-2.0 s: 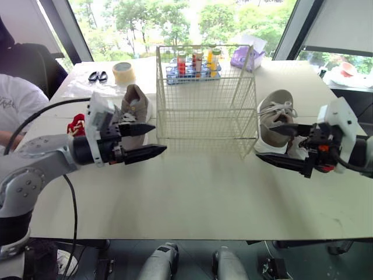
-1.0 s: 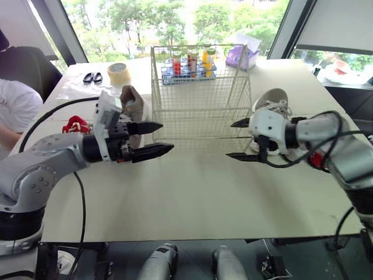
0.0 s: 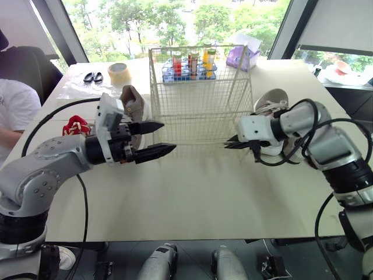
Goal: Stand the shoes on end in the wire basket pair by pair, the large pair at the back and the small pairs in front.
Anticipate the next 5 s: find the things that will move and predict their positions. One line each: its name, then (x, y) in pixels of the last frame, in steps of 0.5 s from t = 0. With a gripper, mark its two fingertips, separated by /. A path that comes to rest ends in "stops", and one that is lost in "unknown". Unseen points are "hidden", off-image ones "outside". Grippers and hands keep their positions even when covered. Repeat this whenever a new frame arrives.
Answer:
large grey sneaker: (270, 121) (271, 122) (274, 123) (269, 122) (265, 121) (274, 102) (267, 57) (213, 67) (199, 85) (188, 95) (193, 71)
left gripper: (165, 124)/(177, 146) (164, 125)/(177, 146) (166, 125)/(178, 147) (171, 123)/(182, 145) (170, 123)/(182, 144) (169, 119)/(182, 138) (160, 95)/(172, 109) (144, 77)/(155, 86) (138, 80)/(147, 87) (141, 87)/(148, 91) (145, 75)/(152, 75)
right gripper: (226, 141)/(224, 147) (234, 128)/(229, 139) (267, 82)/(249, 108) (285, 108)/(263, 117) (277, 112)/(265, 120) (288, 100)/(279, 110) (295, 66)/(283, 79) (255, 73)/(248, 87) (240, 91)/(237, 102) (229, 97)/(228, 107) (231, 82)/(227, 89)

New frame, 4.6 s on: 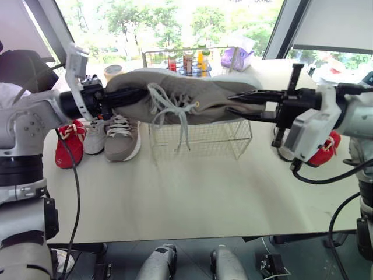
white wire basket: (198, 105) (198, 105) (198, 105) (198, 105) (197, 105) (196, 105) (193, 105) (189, 105) stops
large grey sneaker: (185, 97) (195, 64) (204, 32) (202, 33) (200, 33) (198, 34) (214, 17) (216, 29) (211, 35) (210, 40) (207, 54)
small white sneaker: (290, 141) (290, 141) (290, 141) (290, 141) (290, 141) (290, 141) (287, 138) (283, 136) stops
left gripper: (142, 88)/(149, 92) (146, 71)/(153, 71) (150, 55)/(157, 50) (150, 56)/(157, 52) (150, 58)/(156, 54) (150, 59)/(156, 56) (148, 92)/(161, 96) (151, 97)/(166, 103) (155, 98)/(171, 105) (157, 98)/(173, 106) (165, 100)/(181, 109)
right gripper: (227, 98)/(226, 108) (233, 78)/(228, 85) (238, 58)/(230, 61) (235, 40)/(227, 41) (232, 23)/(224, 22) (229, 5)/(221, 3) (235, 4)/(226, 7) (229, 21)/(213, 37) (224, 25)/(206, 46) (224, 26)/(208, 42) (228, 37)/(209, 56)

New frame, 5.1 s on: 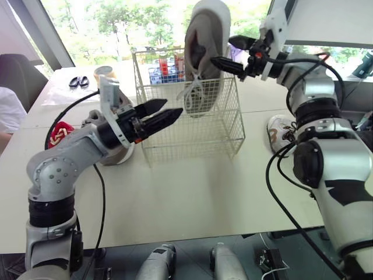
white wire basket: (189, 105) (189, 105) (188, 106) (188, 106) (189, 106) (191, 106) (192, 106) (193, 106) (195, 106) (197, 106) (198, 105)
large grey sneaker: (207, 57) (203, 62) (200, 67) (202, 62) (206, 54) (209, 56) (212, 63) (214, 64) (216, 64) (218, 64) (221, 63)
large grey sneaker: (118, 127) (117, 127) (116, 127) (116, 127) (116, 127) (117, 127) (118, 127) (119, 126) (121, 126) (123, 125) (126, 108)
small white sneaker: (91, 135) (90, 135) (89, 136) (89, 136) (89, 136) (90, 135) (91, 135) (91, 135) (94, 134) (97, 133) (98, 132)
left gripper: (167, 100)/(183, 109) (159, 95)/(176, 103) (151, 90)/(168, 97) (151, 91)/(168, 98) (154, 93)/(171, 101) (155, 94)/(172, 103) (152, 92)/(169, 101) (133, 84)/(152, 92) (128, 96)/(142, 104) (123, 108)/(132, 116) (119, 100)/(126, 109)
right gripper: (228, 40)/(210, 60) (232, 38)/(209, 57) (236, 36)/(208, 55) (232, 36)/(208, 52) (227, 36)/(209, 48) (225, 44)/(212, 53) (232, 55)/(218, 62) (251, 60)/(232, 62) (241, 60)/(221, 72) (231, 61)/(211, 81) (227, 61)/(207, 86)

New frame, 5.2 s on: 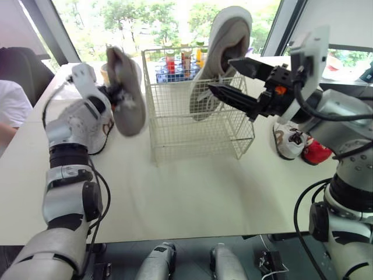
white wire basket: (198, 104) (203, 104) (201, 104) (200, 106) (200, 108) (200, 109) (200, 108) (202, 108) (205, 107) (202, 108) (200, 108)
large grey sneaker: (221, 62) (226, 64) (224, 63) (223, 65) (223, 69) (223, 72) (223, 71) (225, 70) (228, 70) (225, 70) (223, 69)
large grey sneaker: (126, 92) (133, 3) (162, 20) (173, 28) (171, 31) (169, 32) (167, 32) (169, 40) (176, 59) (174, 68) (171, 69)
small white sneaker: (99, 131) (103, 129) (101, 130) (100, 132) (102, 133) (102, 134) (102, 134) (104, 133) (107, 132) (105, 133) (102, 133)
left gripper: (117, 85)/(124, 95) outside (159, 1)/(177, 0) (155, 5)/(172, 3) (150, 11)/(166, 8) (147, 15)/(162, 13) (154, 21)/(169, 20) (158, 34)/(178, 36) (156, 55)/(185, 64) (157, 72)/(178, 82) (170, 104)/(184, 121)
right gripper: (228, 61)/(207, 86) (230, 60)/(210, 84) (232, 60)/(209, 84) (233, 60)/(209, 84) (233, 62)/(210, 85) (232, 63)/(210, 86) (232, 62)/(209, 85) (231, 62)/(208, 85) (236, 65)/(213, 88) (269, 77)/(245, 93) (290, 113)/(268, 123)

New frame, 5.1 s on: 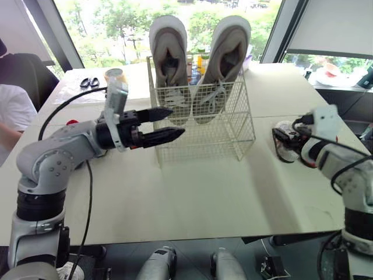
small white sneaker: (288, 142) (288, 142) (286, 141) (269, 76) (249, 50) (222, 80) (195, 110) (195, 69) (194, 40) (196, 39) (198, 38)
left gripper: (173, 111)/(185, 130) (173, 119)/(185, 139) (175, 120)/(187, 141) (173, 105)/(185, 121) (171, 96)/(182, 108) (170, 97)/(179, 104) (168, 97)/(175, 100) (164, 65)/(170, 63) (158, 46)/(164, 41) (161, 54)/(167, 50) (164, 62)/(171, 59)
right gripper: (294, 121)/(273, 130) (293, 137)/(276, 146) (289, 141)/(281, 148) (284, 86)/(278, 94) (272, 60)/(266, 71) (249, 76)/(241, 97) (227, 92)/(216, 122) (240, 95)/(233, 104) (210, 50)/(202, 48) (213, 44)/(205, 45) (216, 38)/(208, 41)

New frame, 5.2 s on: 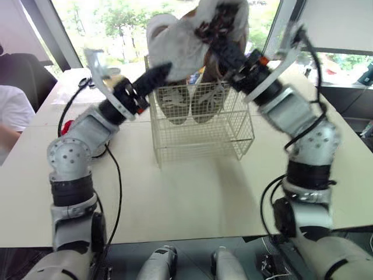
large grey sneaker: (220, 68) (220, 68) (220, 68) (221, 68) (222, 68) (222, 68) (222, 68) (222, 67) (224, 66) (228, 66) (229, 66)
large grey sneaker: (168, 68) (168, 68) (168, 68) (168, 68) (169, 68) (169, 68) (169, 68) (169, 67) (170, 66) (174, 66) (176, 66)
small white sneaker: (199, 38) (221, 50) (221, 93) (219, 99) (217, 105) (216, 110) (216, 110) (216, 110) (217, 109) (220, 110) (221, 110)
small white sneaker: (99, 134) (99, 134) (99, 134) (100, 134) (100, 134) (101, 134) (101, 133) (96, 86) (110, 20) (156, 37) (176, 62)
left gripper: (165, 65)/(173, 63) (162, 101)/(178, 108) (161, 103)/(178, 114) (135, 106)/(153, 116) (109, 110)/(128, 117) (90, 114)/(109, 120) (98, 120)/(110, 125) (91, 75)/(104, 81) (100, 6)/(115, 10) (148, 15)/(158, 14) (172, 53)/(184, 55)
right gripper: (217, 36)/(209, 40) (239, 41)/(230, 47) (232, 83)/(220, 95) (225, 81)/(215, 103) (219, 78)/(210, 110) (213, 77)/(205, 116) (214, 78)/(204, 116) (219, 78)/(207, 114) (221, 78)/(209, 113) (220, 78)/(208, 114) (218, 79)/(206, 115)

